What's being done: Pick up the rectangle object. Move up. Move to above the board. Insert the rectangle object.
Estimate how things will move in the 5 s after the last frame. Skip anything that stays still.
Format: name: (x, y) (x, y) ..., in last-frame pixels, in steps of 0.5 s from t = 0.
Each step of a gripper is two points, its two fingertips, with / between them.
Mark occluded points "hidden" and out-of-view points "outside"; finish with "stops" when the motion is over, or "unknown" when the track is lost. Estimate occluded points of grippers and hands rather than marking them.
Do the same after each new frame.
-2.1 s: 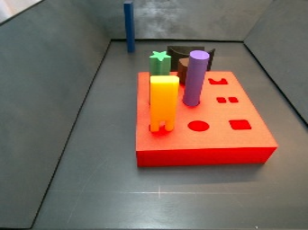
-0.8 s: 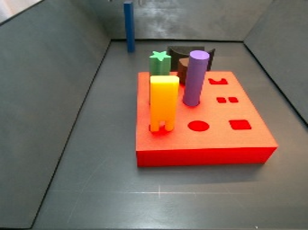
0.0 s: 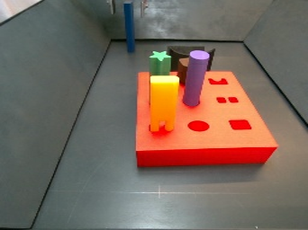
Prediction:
blue rectangular peg: (129, 27) (127, 26) (125, 20) (124, 12) (122, 3) (119, 0) (116, 0) (119, 0) (129, 0) (143, 0) (157, 0)
gripper: (142, 17)/(116, 15) (134, 14)/(122, 13) (133, 13)/(121, 12) (133, 5)/(121, 4) outside outside outside outside outside outside outside

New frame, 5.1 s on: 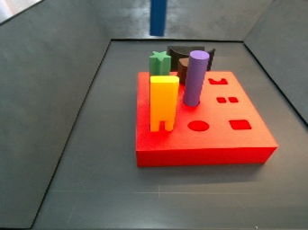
blue rectangular peg: (159, 0) (187, 0) (212, 6) (236, 16) (258, 23) (273, 24) (277, 27) (272, 34) (267, 43) (264, 56) (264, 74)
gripper: outside outside outside outside outside outside outside outside (286, 14)/(269, 6) (278, 41)/(266, 30) (280, 67)/(267, 54)

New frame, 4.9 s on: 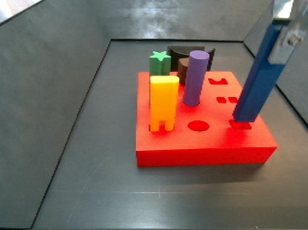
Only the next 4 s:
blue rectangular peg: (262, 73) (270, 77) (264, 82) (261, 85) (258, 85) (255, 87) (251, 95) (247, 105) (244, 111)
gripper: (279, 63)/(266, 50) (287, 69)/(274, 56) (280, 74)/(267, 61) (276, 79)/(263, 64) (272, 80)/(259, 65) (267, 81)/(255, 67) (263, 89)/(252, 74) (256, 102)/(246, 87) (255, 106)/(246, 91)

